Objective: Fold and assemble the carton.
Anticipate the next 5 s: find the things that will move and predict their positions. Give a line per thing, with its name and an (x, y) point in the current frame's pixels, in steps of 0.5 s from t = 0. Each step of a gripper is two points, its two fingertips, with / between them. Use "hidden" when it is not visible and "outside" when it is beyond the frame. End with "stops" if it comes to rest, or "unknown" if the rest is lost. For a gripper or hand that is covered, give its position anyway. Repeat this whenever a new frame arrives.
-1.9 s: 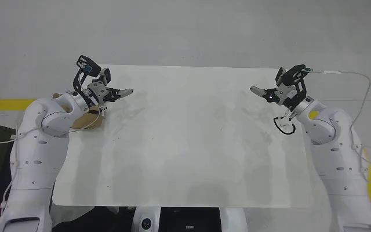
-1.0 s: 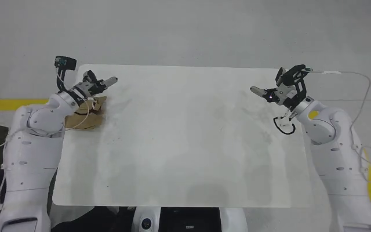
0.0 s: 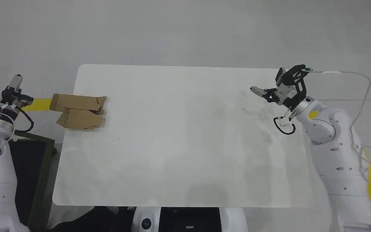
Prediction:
brown cardboard carton: (79, 111) (79, 109) (79, 107) (78, 104) (80, 91) (104, 97) (136, 111) (165, 125) (168, 132) (175, 135) (177, 136)
robot's left gripper: (26, 95)/(18, 75) (36, 119)/(28, 98) (57, 115)/(51, 96) (56, 99)/(56, 99) (50, 76)/(50, 76) (81, 68)/(81, 68) (136, 84)/(136, 84) (165, 96)/(165, 96) (171, 104)/(171, 104) (179, 106)/(179, 106) (181, 108)/(181, 108)
robot's right gripper: (250, 90)/(276, 71) (250, 90)/(276, 71) (250, 90)/(276, 71) (250, 90)/(276, 71) (250, 90)/(276, 71) (250, 90)/(276, 71) (250, 89)/(276, 71) (250, 89)/(276, 71) (233, 100)/(247, 87) (210, 116)/(210, 105) (196, 127)/(192, 113)

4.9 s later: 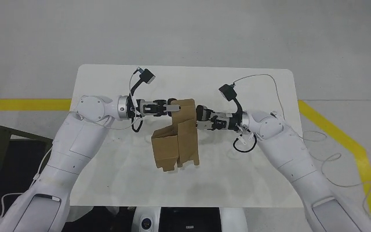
brown cardboard carton: (177, 136) (176, 137) (176, 137) (192, 117) (192, 115) (192, 114) (191, 117) (193, 129) (193, 141) (193, 142) (198, 133)
robot's left gripper: (181, 108)/(181, 108) (181, 109)/(181, 109) (176, 97)/(176, 98) (160, 96)/(158, 103) (169, 118)/(167, 128) (171, 124)/(171, 130) (170, 126)/(170, 126) (171, 136)/(171, 136) (171, 144)/(171, 144) (170, 145)/(170, 145) (165, 128)/(167, 134)
robot's right gripper: (197, 126)/(193, 113) (187, 129)/(185, 121) (185, 127)/(185, 127) (203, 107)/(203, 107) (202, 104)/(202, 104) (203, 104)/(203, 104) (208, 106)/(205, 103) (231, 115)/(223, 109) (229, 129)/(219, 122) (214, 133)/(211, 130) (217, 125)/(217, 125)

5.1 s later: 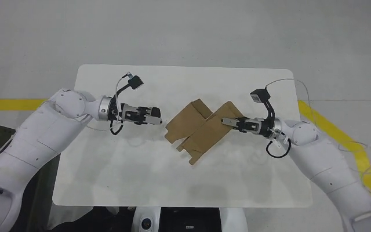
brown cardboard carton: (200, 129) (203, 112) (202, 110) (202, 110) (202, 110) (199, 111) (196, 112) (191, 113) (185, 114) (180, 116) (183, 122)
robot's left gripper: (160, 117)/(161, 123) (160, 105)/(161, 106) (167, 111)/(168, 111) (170, 112)/(168, 110) (171, 111)/(166, 108) (171, 109)/(168, 105) (173, 109)/(173, 105) (173, 109)/(174, 107) (171, 106)/(171, 106) (173, 117)/(173, 117) (180, 123)/(180, 123)
robot's right gripper: (221, 121)/(221, 121) (223, 108)/(223, 108) (220, 107)/(219, 107) (220, 106)/(220, 106) (218, 108)/(218, 108) (215, 109)/(215, 109) (214, 109)/(214, 109) (212, 109)/(212, 109) (225, 108)/(223, 107) (230, 118)/(216, 112) (211, 125)/(201, 118)

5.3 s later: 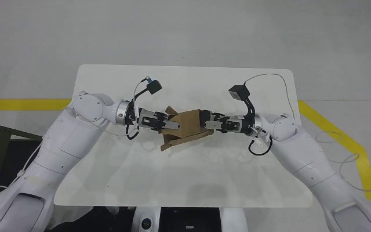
brown cardboard carton: (185, 126) (187, 127) (189, 127) (191, 128) (193, 127) (194, 127) (194, 127) (194, 127) (191, 128) stops
robot's left gripper: (180, 127)/(180, 127) (180, 126)/(180, 126) (181, 129)/(181, 129) (179, 127)/(179, 132) (168, 110)/(166, 112) (167, 112)/(165, 112) (170, 120)/(167, 117) (172, 120)/(164, 115) (179, 122)/(168, 115) (184, 123)/(176, 117) (178, 121)/(169, 114)
robot's right gripper: (206, 126)/(198, 119) (203, 127)/(198, 122) (196, 129)/(192, 125) (192, 129)/(192, 129) (196, 125)/(196, 125) (196, 124)/(196, 123) (194, 125)/(194, 125) (194, 124)/(194, 124) (188, 127)/(188, 127) (184, 129)/(184, 129) (191, 124)/(191, 124)

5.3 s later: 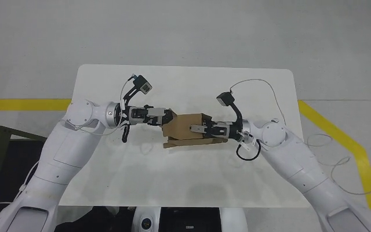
brown cardboard carton: (190, 129) (185, 137) (188, 133) (189, 123) (190, 115) (191, 110) (192, 112) (194, 113) (194, 117) (195, 120) (194, 123)
robot's left gripper: (173, 119)/(165, 112) (171, 118)/(162, 110) (172, 120)/(165, 111) (175, 123)/(168, 116) (174, 126)/(168, 118) (179, 130)/(173, 122) (179, 129)/(174, 121) (172, 125)/(165, 117) (155, 122)/(154, 115) (153, 127)/(162, 126) (161, 127)/(171, 129)
robot's right gripper: (189, 128)/(189, 128) (184, 136)/(184, 136) (185, 133)/(185, 133) (187, 122)/(187, 122) (191, 111)/(191, 111) (189, 108)/(189, 108) (184, 112)/(184, 112) (194, 112)/(194, 112) (204, 120)/(204, 120) (202, 123)/(202, 123) (196, 123)/(196, 123)

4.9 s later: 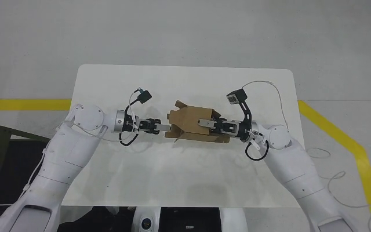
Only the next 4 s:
brown cardboard carton: (195, 123) (190, 124) (189, 121) (189, 118) (188, 119) (189, 122) (193, 128) (191, 133) (188, 134)
robot's left gripper: (161, 127)/(171, 129) (164, 125)/(172, 125) (164, 124)/(172, 123) (163, 131)/(171, 130) (164, 127)/(171, 126) (166, 131)/(173, 130) (162, 125)/(169, 123) (162, 125)/(169, 121) (168, 132)/(175, 130)
robot's right gripper: (197, 122)/(197, 122) (189, 126)/(189, 126) (185, 127)/(185, 127) (195, 112)/(195, 111) (188, 119)/(188, 119) (187, 121)/(187, 121) (194, 128)/(194, 129) (191, 137)/(191, 137) (188, 137)/(187, 137)

